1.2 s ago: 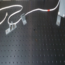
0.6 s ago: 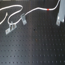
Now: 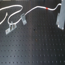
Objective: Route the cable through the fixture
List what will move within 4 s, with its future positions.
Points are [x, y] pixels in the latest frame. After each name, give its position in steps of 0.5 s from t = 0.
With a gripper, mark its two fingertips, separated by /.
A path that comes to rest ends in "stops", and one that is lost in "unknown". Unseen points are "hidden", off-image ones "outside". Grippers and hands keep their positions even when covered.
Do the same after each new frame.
white cable with red band: [26, 14] [26, 13] [26, 13] [26, 12] [26, 12] [27, 12] [27, 12] stops
robot gripper: outside outside outside [60, 12]/[60, 11] [59, 12]/[60, 11] [57, 13]/[58, 12] [55, 14]/[55, 12] [53, 15]/[54, 14] [52, 16]/[53, 15]

